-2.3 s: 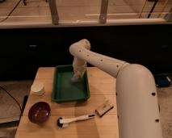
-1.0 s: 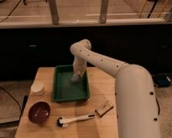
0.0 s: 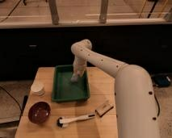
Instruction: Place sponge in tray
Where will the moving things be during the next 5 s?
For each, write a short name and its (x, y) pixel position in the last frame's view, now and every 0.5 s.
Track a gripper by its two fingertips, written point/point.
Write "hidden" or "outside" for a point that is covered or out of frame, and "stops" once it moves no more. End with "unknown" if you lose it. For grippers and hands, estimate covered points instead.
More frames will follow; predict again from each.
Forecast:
blue-gray sponge: (75, 78) (74, 78) (74, 78) (74, 79) (75, 81) (76, 83) stops
robot gripper: (76, 77)/(80, 77) (76, 77)/(80, 78) (76, 77)/(80, 78) (75, 77)/(80, 78) (74, 77)/(80, 78) stops

